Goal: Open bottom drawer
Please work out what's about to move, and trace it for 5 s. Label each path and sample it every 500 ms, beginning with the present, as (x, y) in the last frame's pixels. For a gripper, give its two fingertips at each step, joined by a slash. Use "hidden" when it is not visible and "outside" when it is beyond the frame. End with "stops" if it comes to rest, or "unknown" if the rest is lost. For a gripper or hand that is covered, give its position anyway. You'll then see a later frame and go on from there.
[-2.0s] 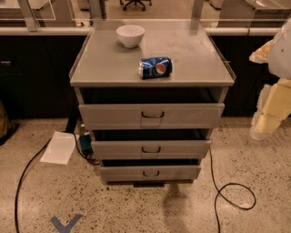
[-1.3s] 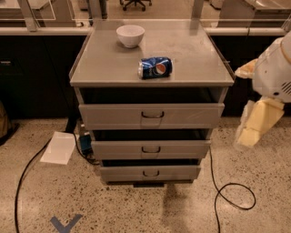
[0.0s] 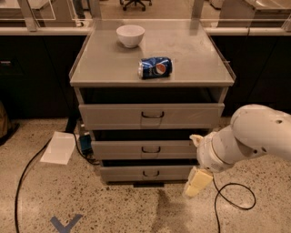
white gripper with yellow fingers: (190, 137)/(187, 196) (188, 138)/(185, 197) (183, 143)/(178, 198) (178, 149)/(172, 197) (175, 155)/(168, 198) (171, 161)/(164, 200) (170, 162)/(163, 200) (169, 165)/(162, 201) (167, 166)/(159, 199) (166, 165)/(157, 196) (165, 164)/(156, 195)

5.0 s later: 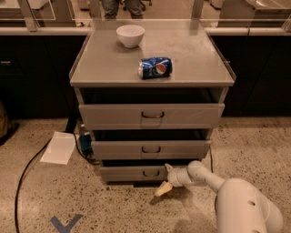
grey drawer with black handle: (151, 164) (151, 163) (151, 163) (151, 164) (151, 164) (151, 165) (151, 166) (151, 169) (151, 175) stops
white gripper with yellow fingers: (165, 164)/(156, 195) (164, 162)/(155, 194) (162, 159)/(154, 192) (161, 162)/(151, 193) (161, 162)/(152, 194) (161, 163)/(153, 194) (161, 165)/(153, 196) (161, 168)/(153, 200) (161, 174)/(153, 204) (161, 175)/(153, 206) (161, 177)/(153, 209)

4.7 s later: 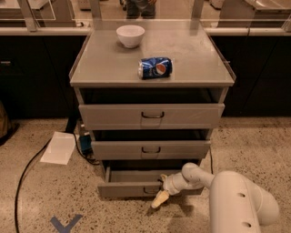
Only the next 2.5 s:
grey drawer with black handle: (151, 175) (151, 177) (151, 185) (151, 185) (151, 186) (151, 193)
white gripper with yellow fingers: (161, 175)/(153, 207) (161, 179)/(153, 210) (160, 187)/(153, 218) (159, 189)/(153, 220) (158, 193)/(152, 227) (161, 205)/(156, 231)

